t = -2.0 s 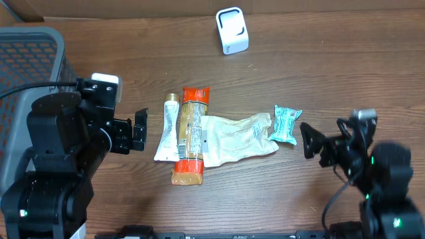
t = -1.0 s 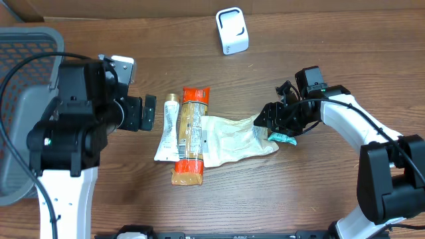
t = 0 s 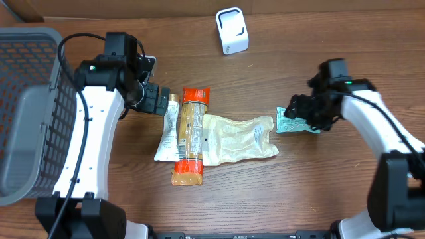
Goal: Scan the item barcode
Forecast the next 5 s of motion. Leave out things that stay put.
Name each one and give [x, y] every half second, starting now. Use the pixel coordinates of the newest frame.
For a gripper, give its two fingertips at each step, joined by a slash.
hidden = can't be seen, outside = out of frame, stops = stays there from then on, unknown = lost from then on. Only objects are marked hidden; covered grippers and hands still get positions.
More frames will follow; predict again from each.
teal wipes packet: [297, 121] [297, 121] [297, 121] [295, 121] [292, 120] [289, 120] [287, 120] [290, 115] [295, 106] [290, 91] [270, 50]
grey plastic basket: [37, 114] [37, 114] [37, 114] [37, 114] [37, 114] [35, 114] [30, 114] stops
robot's left gripper: [131, 100]/[165, 105] [136, 105]/[168, 109] [136, 105]/[168, 110] [136, 105]/[168, 110] [136, 105]/[168, 110] [119, 104]/[152, 105] [81, 120]/[113, 108] stops
robot's right gripper: [285, 115]/[307, 123] [314, 104]/[333, 111] [305, 110]/[322, 112] [303, 118]/[311, 119] [295, 118]/[303, 119] [293, 116]/[301, 118] [297, 117]/[297, 117] [298, 119]/[298, 119] [308, 100]/[308, 100] [308, 95]/[308, 95] [269, 14]/[269, 14]

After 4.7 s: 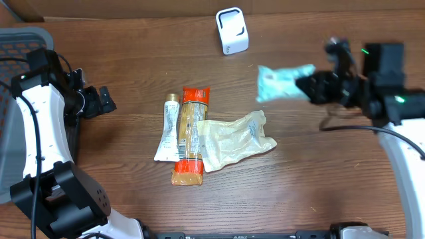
teal wipes packet: [286, 83] [260, 28] [243, 11] [237, 15] [238, 18] [279, 47] [347, 100] [346, 127] stops
robot's right gripper: [294, 77]/[294, 77] [260, 10]/[260, 10] [244, 11]/[244, 11] [239, 16]/[239, 16] [242, 24]/[242, 24] [315, 35]/[315, 35] [363, 105]/[363, 105] [356, 124]/[365, 136] [347, 123]/[355, 137] [342, 107]/[353, 121] [293, 104]/[315, 119]

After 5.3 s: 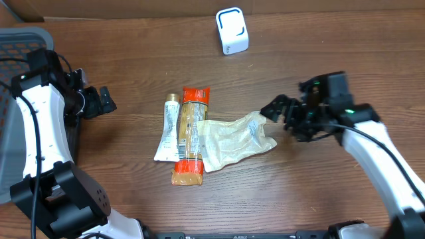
beige and brown snack pouch: [234, 141] [234, 141] [232, 138] [232, 132] [233, 131] [244, 128] [292, 117] [297, 119] [286, 125] [278, 130] [280, 128]
robot's right gripper: [260, 114]/[283, 128] [232, 142]/[255, 154] [224, 150]/[242, 160] [230, 139]/[245, 149] [233, 139]/[233, 140] [249, 124]/[249, 124] [313, 119]/[313, 119] [286, 126]/[299, 117] [238, 122]/[262, 108] [239, 132]/[260, 123] [256, 139]/[276, 128]

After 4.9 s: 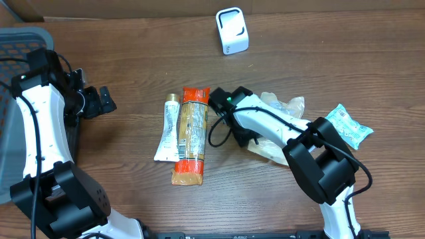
beige and brown snack pouch: [278, 129] [286, 124] [296, 122] [273, 119] [241, 118] [258, 127] [257, 123] [256, 122] [256, 122] [256, 124] [257, 120]
robot's right gripper: [252, 139]/[272, 128] [266, 137]/[278, 128] [285, 131]/[287, 130] [275, 128]/[275, 128] [246, 101]/[246, 101] [263, 127]/[263, 127] [272, 125]/[289, 131] [277, 116]/[292, 125] [267, 109]/[275, 114] [268, 112]/[268, 112] [267, 109]/[267, 109]

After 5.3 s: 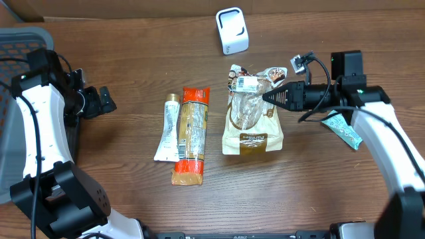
beige and brown snack pouch: [254, 111] [263, 109] [269, 41] [260, 17] [251, 24] [271, 29] [291, 34] [313, 58] [340, 110] [349, 117] [351, 116]
robot's right gripper: [264, 98]/[264, 98] [270, 99]/[270, 99] [267, 36]/[267, 36] [256, 16]/[256, 16] [247, 25]/[247, 25] [248, 24]/[248, 24] [256, 19]/[256, 19] [355, 52]/[355, 52] [372, 103]/[374, 106] [383, 112]/[395, 131] [311, 71]/[327, 81]

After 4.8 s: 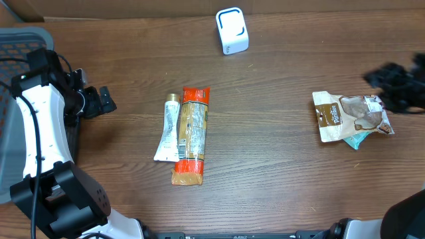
orange spaghetti pack: [191, 136] [191, 136] [191, 136] [190, 136] [192, 137] [223, 141] [235, 144] [243, 144] [246, 143] [238, 150] [230, 152]
robot's right gripper: [362, 76]/[376, 92] [247, 95]/[265, 98] [200, 123]/[216, 123] [190, 126]/[205, 127] [188, 128]/[192, 128] [231, 126]/[234, 125] [220, 142]/[238, 133] [227, 134]/[247, 123] [239, 126]/[255, 121] [232, 137]/[236, 136] [226, 136]/[227, 136]

